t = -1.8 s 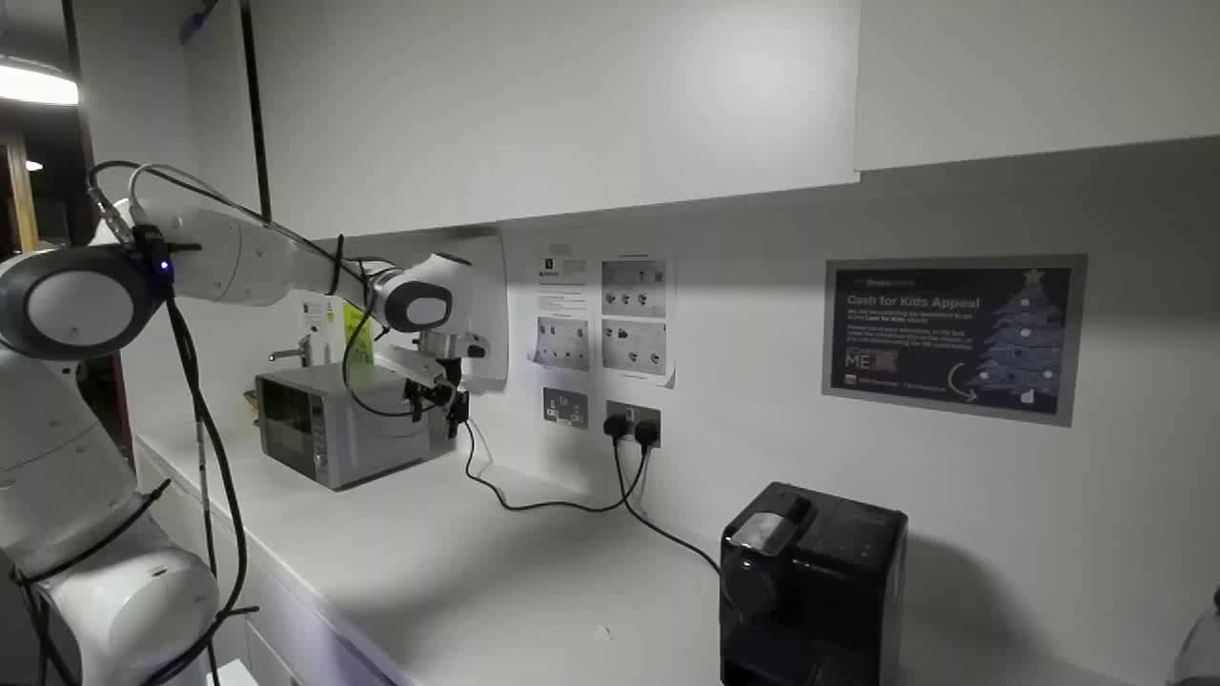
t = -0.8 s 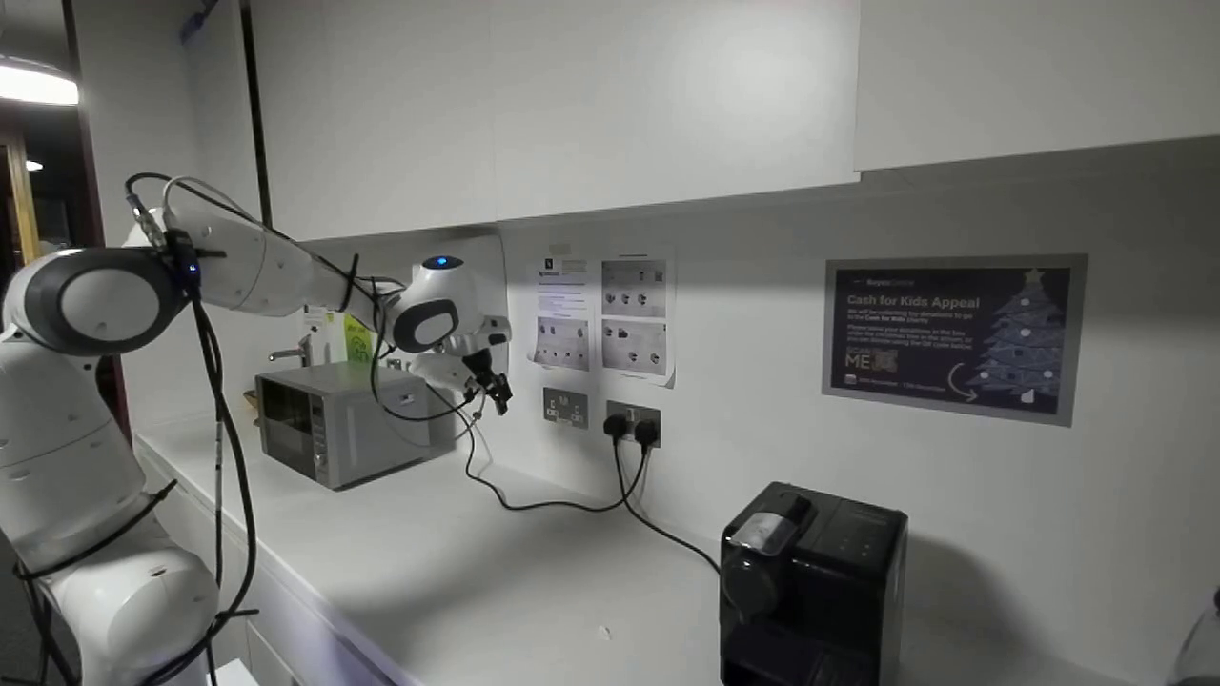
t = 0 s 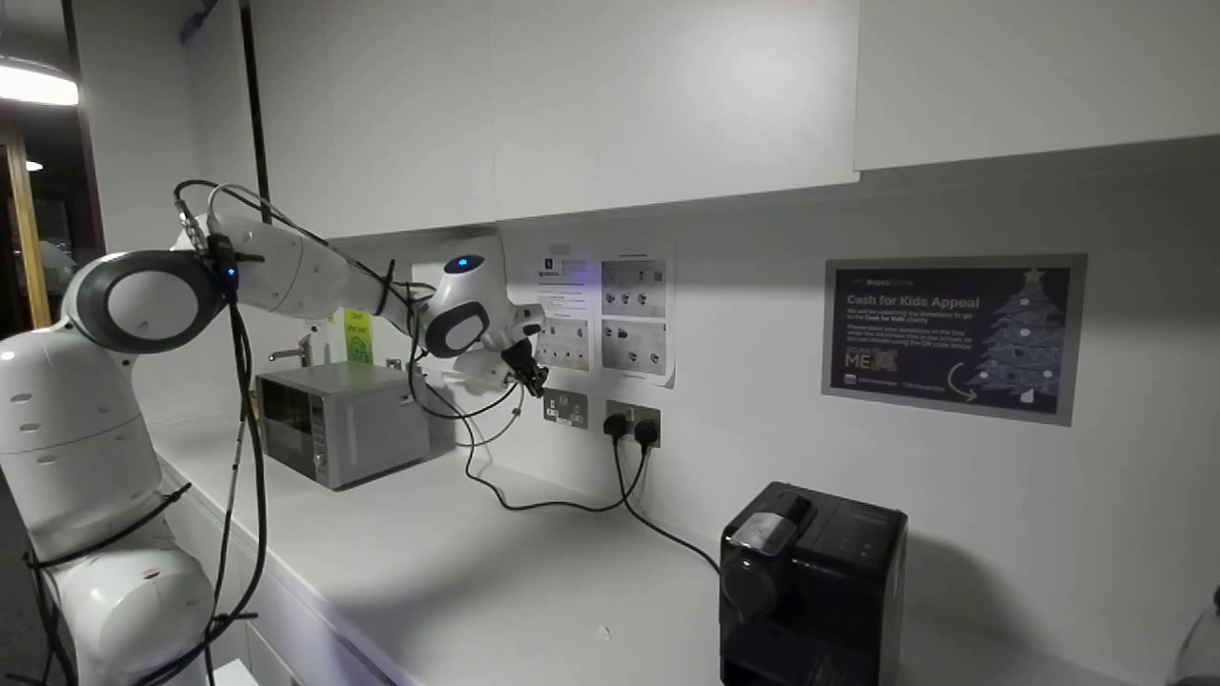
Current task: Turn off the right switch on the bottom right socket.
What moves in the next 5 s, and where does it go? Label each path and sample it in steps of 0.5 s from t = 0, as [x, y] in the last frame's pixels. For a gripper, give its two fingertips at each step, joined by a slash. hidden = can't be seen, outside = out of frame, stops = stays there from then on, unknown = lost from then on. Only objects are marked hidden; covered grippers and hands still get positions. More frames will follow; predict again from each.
gripper: [543, 396]/[537, 394] [567, 392]/[566, 392] [594, 398]/[594, 398] [606, 399]/[606, 399] [606, 401]/[605, 401] [606, 408]/[606, 408] [610, 423]/[610, 423] [618, 421]/[618, 420] [627, 417]/[627, 416] stops

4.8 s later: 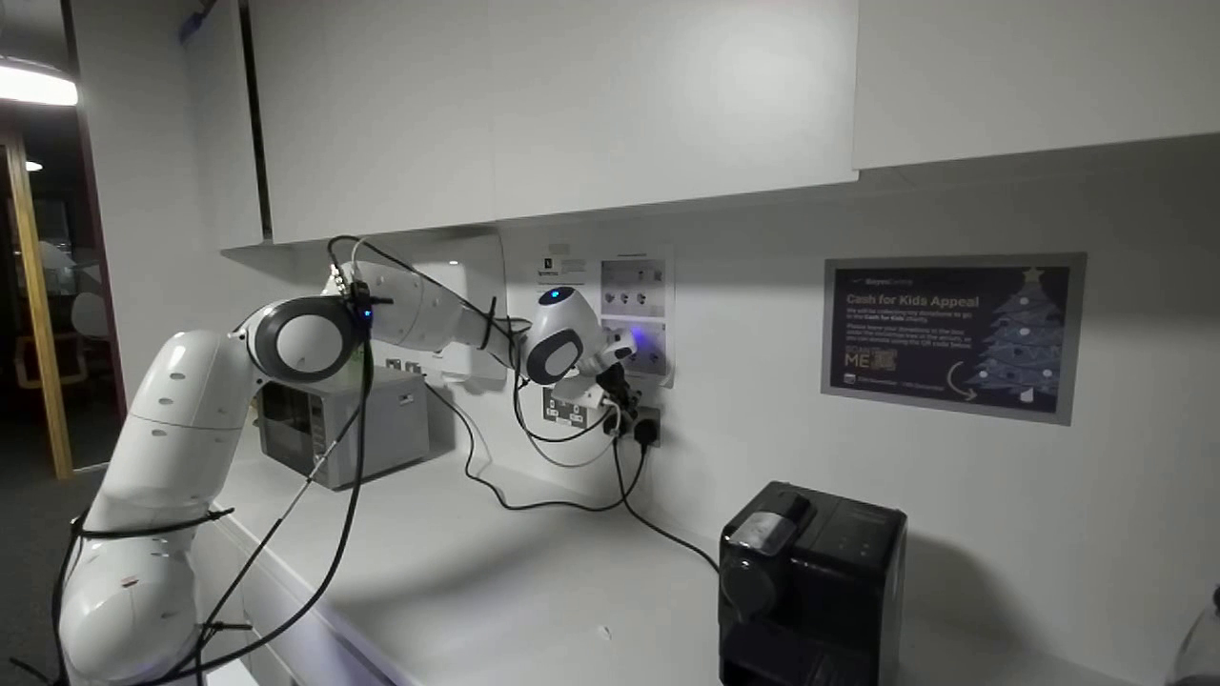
gripper: [634, 419]/[634, 418] [633, 418]/[633, 418] [635, 418]/[634, 418] [635, 420]/[634, 420] [634, 419]/[634, 419] [633, 416]/[633, 416] [632, 407]/[631, 407] [634, 405]/[633, 405] [625, 413]/[625, 413] [600, 425]/[599, 425] [576, 433]/[575, 433]

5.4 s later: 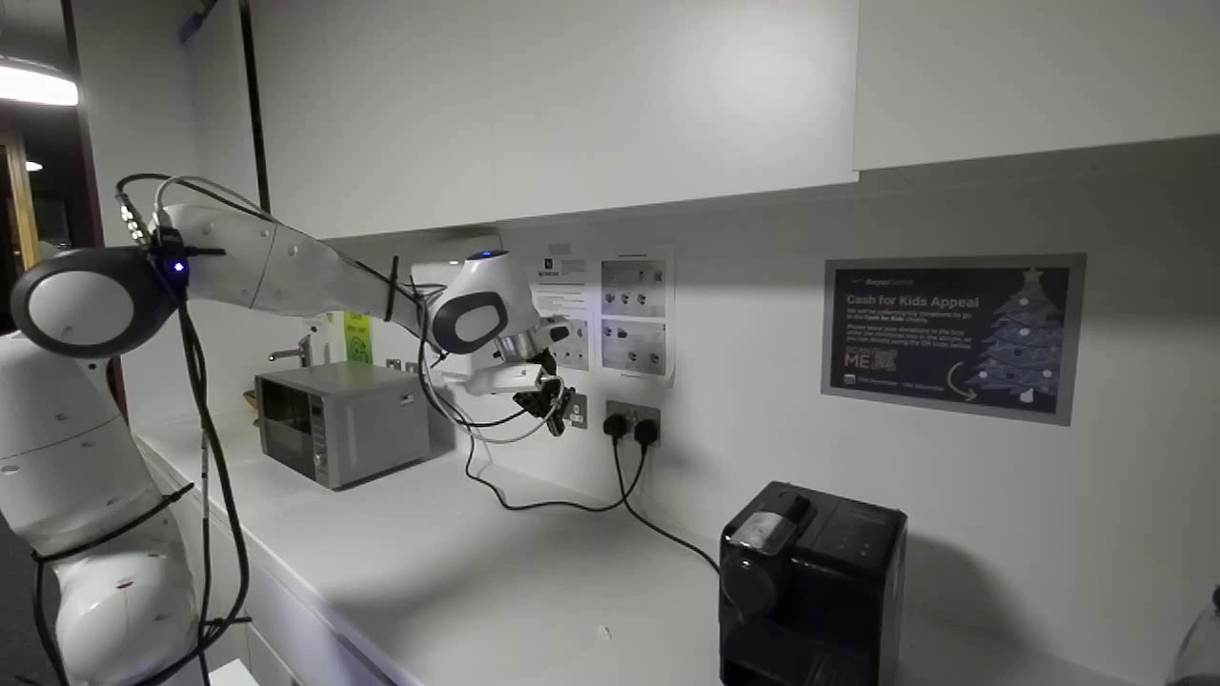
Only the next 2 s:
gripper: [562, 434]/[561, 434] [541, 431]/[541, 431] [492, 434]/[492, 434] [473, 434]/[472, 434] [467, 432]/[457, 431]

